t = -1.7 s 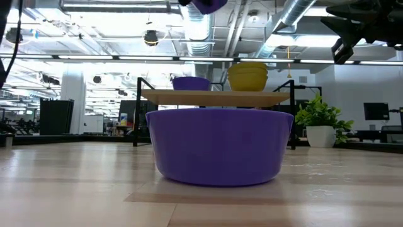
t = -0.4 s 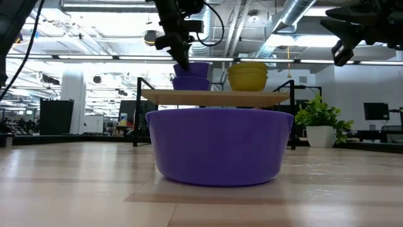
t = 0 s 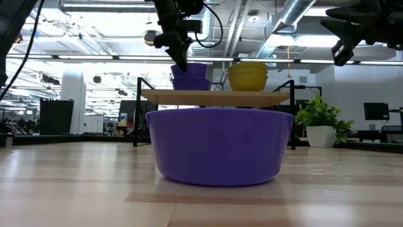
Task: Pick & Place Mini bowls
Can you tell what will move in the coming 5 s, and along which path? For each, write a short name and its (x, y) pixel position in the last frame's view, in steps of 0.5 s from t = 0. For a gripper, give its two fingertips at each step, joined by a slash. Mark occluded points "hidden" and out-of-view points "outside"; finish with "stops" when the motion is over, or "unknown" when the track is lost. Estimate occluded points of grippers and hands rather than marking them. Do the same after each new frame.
purple mini bowl: (190, 73) (190, 72) (190, 72) (191, 71) (191, 71) (191, 71) (191, 73) (191, 76) (191, 83) stops
robot's left gripper: (184, 70)/(184, 70) (184, 70)/(184, 70) (185, 69)/(185, 69) (185, 69)/(185, 69) (185, 69)/(185, 69) (186, 69)/(186, 69) (186, 69)/(186, 69) (186, 68)/(184, 69) (187, 55)/(185, 55) (191, 42)/(189, 39) (166, 21)/(156, 14)

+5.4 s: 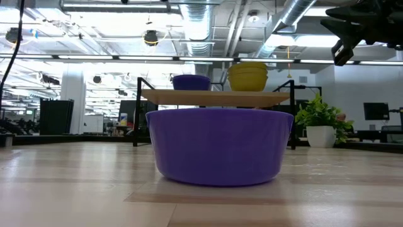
purple mini bowl: (219, 147) (219, 147) (219, 147) (217, 146) (215, 144) (215, 125) (214, 41) (201, 1) hidden (186, 8) (189, 17)
robot's left gripper: (123, 3)/outside outside (149, 41)/(122, 41) (158, 102)/(133, 104) (160, 120)/(135, 122) (151, 125)/(150, 125) outside outside outside (193, 5)/(193, 5) (201, 30)/(201, 30)

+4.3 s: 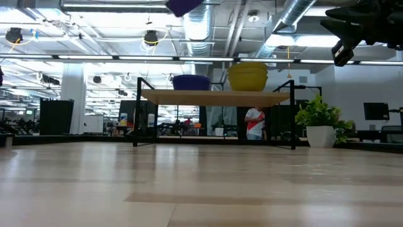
purple mini bowl: (184, 4) (188, 13) (191, 23) (192, 38) (192, 58) (192, 64) (191, 68) (192, 70) stops
robot's left gripper: outside (200, 26)/(200, 26) (201, 29)/(201, 29) (197, 31)/(197, 31) (198, 55)/(198, 55) (194, 58)/(194, 58) (193, 62)/(193, 62) stops

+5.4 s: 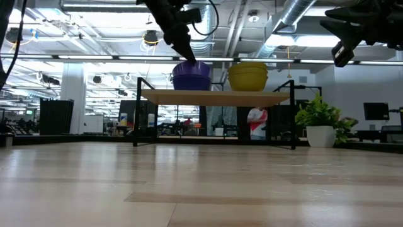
purple mini bowl: (191, 72) (191, 72) (191, 72) (191, 77) (191, 81) stops
robot's left gripper: (194, 62)/(194, 63) (197, 43)/(197, 43) (201, 58)/(201, 59) (199, 60)/(200, 62) (198, 46)/(199, 48) (183, 14)/(184, 11) (149, 18)/(150, 11) (142, 30)/(139, 20) (120, 13)/(115, 1) (106, 25)/(98, 13) (106, 49)/(99, 39)
robot's right gripper: (325, 16)/(320, 23) (325, 16)/(320, 23) (325, 16)/(320, 23) (325, 16)/(320, 23) (325, 16)/(320, 23) (325, 16)/(320, 23) (325, 16)/(320, 23) (325, 16)/(320, 23) (325, 16)/(321, 23) (325, 16)/(321, 23) (340, 4)/(334, 11)

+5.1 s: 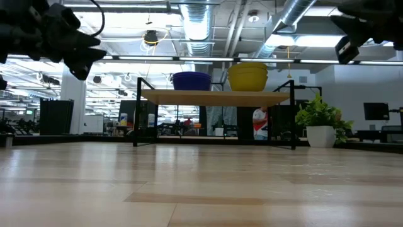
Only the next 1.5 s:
robot's right gripper: (338, 10)/(332, 17) (344, 19)/(337, 26) (343, 16)/(336, 23) (342, 26)/(335, 33)

